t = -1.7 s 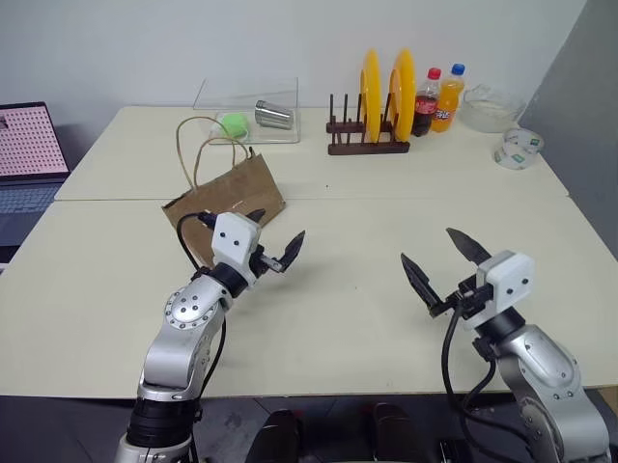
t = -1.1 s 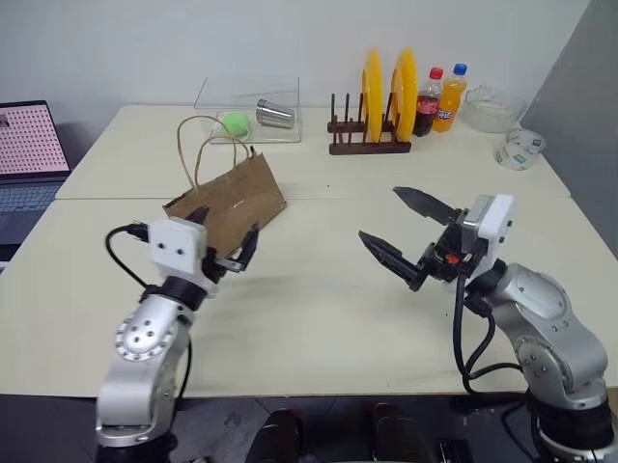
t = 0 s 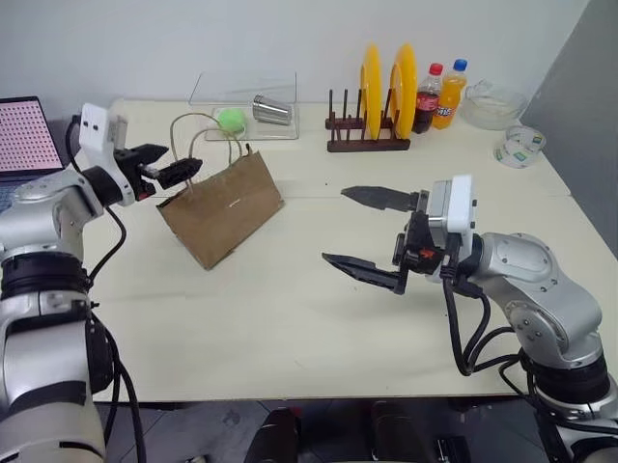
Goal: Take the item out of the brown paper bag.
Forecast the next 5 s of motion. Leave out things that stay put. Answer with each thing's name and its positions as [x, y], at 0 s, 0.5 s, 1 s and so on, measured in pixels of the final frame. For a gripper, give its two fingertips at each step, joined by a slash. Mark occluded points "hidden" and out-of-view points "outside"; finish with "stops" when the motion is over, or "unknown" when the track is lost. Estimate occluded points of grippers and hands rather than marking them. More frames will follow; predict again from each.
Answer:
brown paper bag: [221, 204] [219, 204] [215, 205] [225, 183] [290, 179] [344, 189] [350, 186] [344, 184] [341, 187] [335, 191] [328, 190]
left gripper: [169, 148]/[203, 161] [184, 136]/[205, 144] [201, 125]/[204, 128] [219, 97]/[222, 101] [292, 91]/[295, 95] [362, 106]/[364, 110] [370, 105]/[372, 109] [362, 97]/[367, 107] [349, 88]/[363, 114] [327, 83]/[347, 119] [277, 154]/[294, 184]
right gripper: [341, 192]/[322, 254] [342, 192]/[324, 253] [345, 191]/[326, 253] [372, 192]/[347, 248] [418, 201]/[381, 244] [447, 217]/[404, 253] [458, 213]/[408, 246] [451, 206]/[399, 238] [435, 204]/[386, 236] [418, 203]/[371, 235] [422, 170]/[381, 206]

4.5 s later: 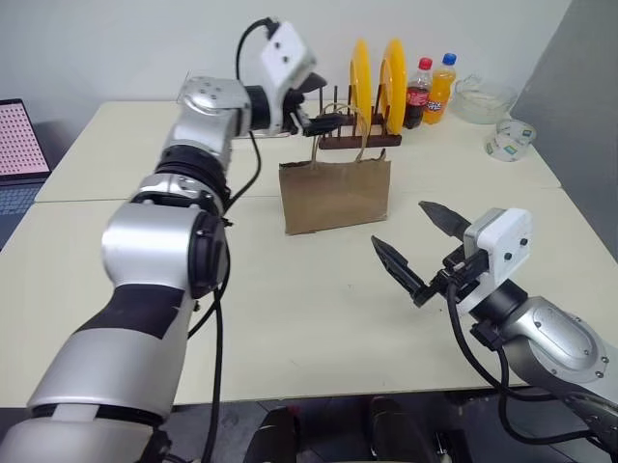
brown paper bag: [335, 191] [328, 190] [332, 189] [331, 191] [333, 201] [343, 232] [353, 249] stops
left gripper: [327, 83]/[347, 119] [277, 154]/[294, 184] [286, 207]/[319, 236] [283, 206]/[318, 235] [282, 209]/[314, 242] [283, 209]/[311, 247] [295, 204]/[313, 251] [330, 231]/[326, 284] [360, 265]/[349, 312] [378, 258]/[366, 305] [391, 275]/[389, 279]
right gripper: [418, 203]/[371, 235] [422, 170]/[381, 206] [399, 127]/[389, 142] [379, 155]/[374, 163] [367, 188]/[365, 194] [362, 198]/[362, 202] [389, 208]/[376, 232] [408, 268]/[385, 312] [423, 296]/[398, 338] [427, 308]/[398, 346] [428, 302]/[394, 337]

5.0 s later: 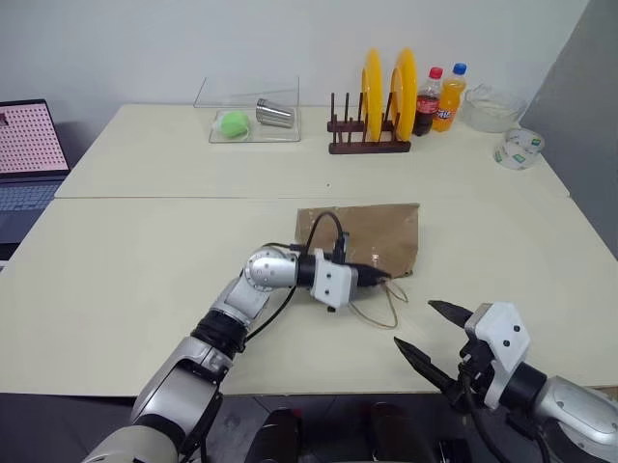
brown paper bag: [357, 248] [357, 234] [358, 231] [356, 221] [354, 209] [358, 219] [357, 221] [354, 220] [351, 220] [344, 210] [347, 205]
cream jar with blue label: hidden hidden hidden [346, 226] [345, 222] [346, 226] [344, 227] [342, 227] [340, 227] [346, 217] [422, 101]
left gripper: [391, 275]/[389, 279] [392, 235]/[390, 241] [392, 224]/[389, 230] [380, 141]/[378, 146] [386, 117]/[385, 123] [388, 128]/[387, 137] [385, 125]/[384, 134] [380, 121]/[380, 130] [376, 117]/[376, 125] [362, 123]/[361, 129] [355, 125]/[354, 129]
right gripper: [428, 302]/[394, 337] [397, 289]/[368, 321] [370, 291]/[364, 296] [361, 305]/[356, 310] [359, 280]/[350, 289] [368, 263]/[350, 292] [360, 228]/[345, 258] [346, 217]/[337, 248] [330, 211]/[328, 245] [343, 202]/[339, 235] [431, 91]/[397, 134]

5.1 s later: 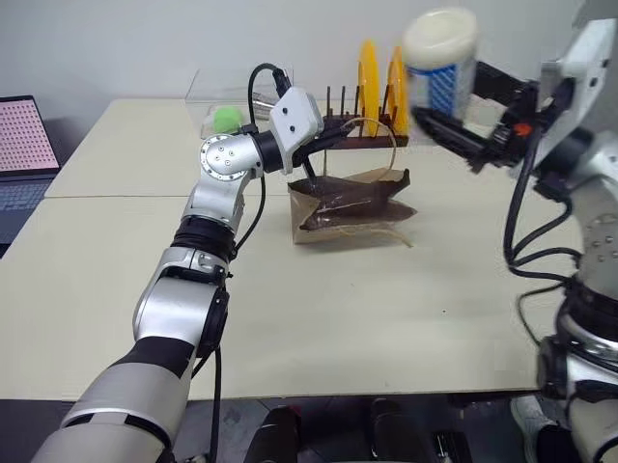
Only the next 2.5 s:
brown paper bag: [349, 205] [335, 204] [339, 204] [339, 204] [330, 188] [343, 193]
cream jar with blue label: [440, 72] [474, 222] [472, 225] [468, 224] [464, 222] [478, 207]
left gripper: [353, 125]/[353, 129] [353, 124]/[353, 128] [349, 126]/[349, 130] [346, 127]/[346, 132] [288, 87]/[314, 136] [224, 205]/[265, 222]
right gripper: [452, 64]/[410, 110] [472, 208]/[463, 235] [487, 194]/[468, 232] [443, 208]/[410, 248] [406, 176]/[365, 213] [428, 211]/[384, 241]

